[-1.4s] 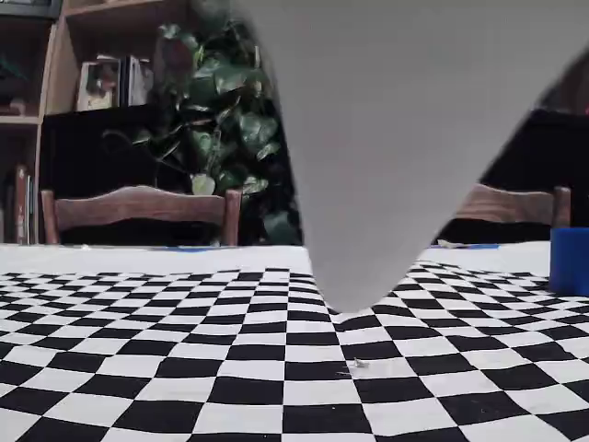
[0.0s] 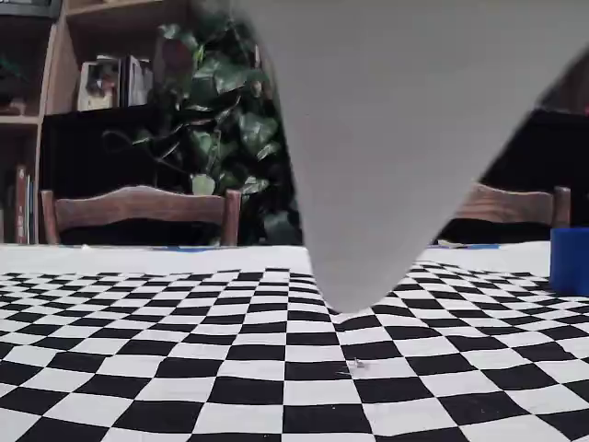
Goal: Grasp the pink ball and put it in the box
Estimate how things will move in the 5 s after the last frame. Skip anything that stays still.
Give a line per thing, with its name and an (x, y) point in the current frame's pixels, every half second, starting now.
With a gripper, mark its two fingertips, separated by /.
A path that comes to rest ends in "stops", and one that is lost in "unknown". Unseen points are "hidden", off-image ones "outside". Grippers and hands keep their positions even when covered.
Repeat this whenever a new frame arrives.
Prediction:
pink ball: hidden hidden hidden hidden hidden hidden hidden hidden hidden (514, 294) (427, 296)
white robot gripper: (342, 304)/(352, 311) (342, 304)/(352, 311) (342, 304)/(352, 311) (338, 206)/(346, 211) (339, 79)/(346, 82) (352, 6)/(361, 8) outside outside outside outside outside

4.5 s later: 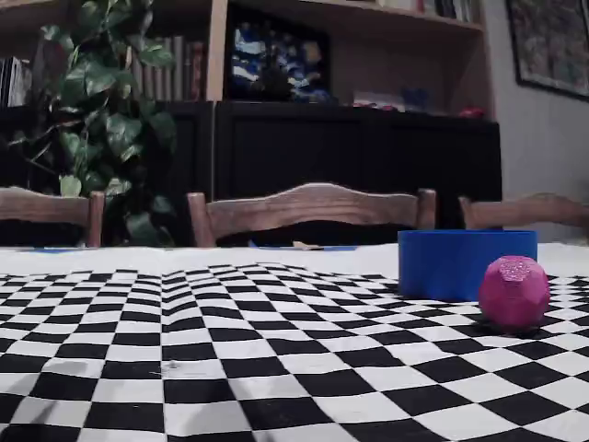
pink ball: (514, 294) (427, 296) (349, 298) (314, 298) (278, 299) (264, 299) (279, 297) (284, 297) (290, 297) stops
white robot gripper: outside outside outside outside outside (190, 27)/(363, 21) (177, 51)/(363, 46) (174, 73)/(363, 71) (170, 95)/(363, 95) (168, 114)/(362, 116) (167, 129)/(360, 133)

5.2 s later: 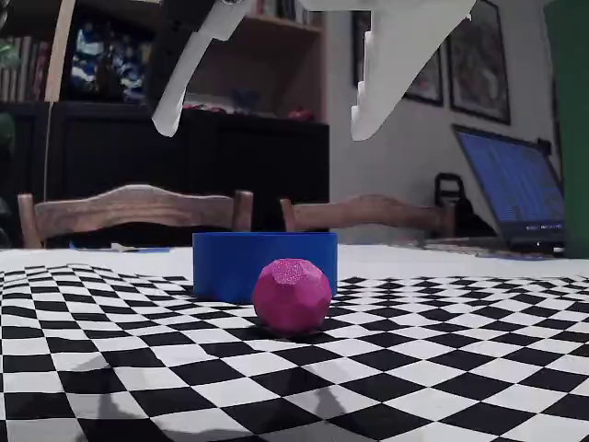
pink ball: (292, 297) (292, 297) (290, 296) (286, 296) (281, 296) (275, 296) (273, 296) (271, 296) (271, 296) (271, 296) (276, 296)
white robot gripper: (167, 134)/(359, 139) (173, 157)/(357, 163) (179, 185)/(355, 191) (185, 207)/(354, 213) (191, 218)/(353, 224) (196, 229)/(352, 235) (198, 248)/(352, 254) (201, 267)/(352, 273) (206, 263)/(349, 268) (207, 276)/(349, 280) (207, 289)/(349, 294)

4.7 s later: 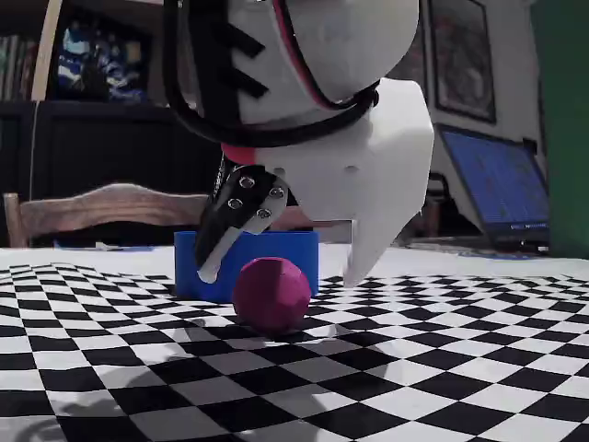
pink ball: (271, 296) (280, 296) (289, 296) (290, 296) (290, 296) (289, 296) (295, 294) (305, 292) (312, 275) (311, 237) (311, 199)
white robot gripper: (208, 281)/(349, 285) (207, 295)/(349, 301) (206, 308)/(350, 316) (208, 311)/(349, 318) (209, 310)/(349, 318) (209, 313)/(349, 321) (225, 316)/(350, 321) (252, 318)/(351, 320) (268, 305)/(351, 304) (267, 268)/(350, 267) (267, 230)/(349, 229)

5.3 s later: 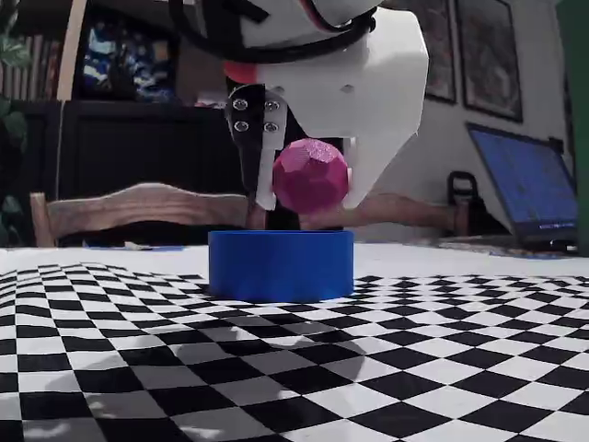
pink ball: (310, 176) (308, 134) (308, 131) (308, 127) (308, 128) (308, 134) (308, 137) (308, 140) (308, 146) (308, 154) (308, 161)
white robot gripper: (267, 208)/(349, 207) (267, 166)/(347, 165) (269, 160)/(346, 160) (270, 155)/(344, 155) (272, 154)/(343, 154) (274, 158)/(341, 157) (275, 160)/(340, 160) (276, 162)/(339, 162) (277, 167)/(338, 167) (277, 173)/(337, 173) (278, 178)/(336, 178)

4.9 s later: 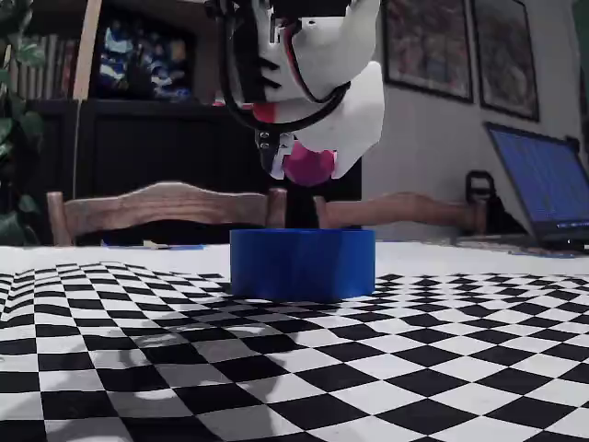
white robot gripper: (278, 178)/(336, 178) (279, 180)/(336, 179) (279, 185)/(335, 184) (279, 189)/(334, 188) (279, 187)/(334, 186) (272, 187)/(334, 187) (259, 188)/(334, 189) (247, 189)/(333, 191) (267, 178)/(333, 181) (294, 164)/(334, 167) (317, 152)/(334, 157)

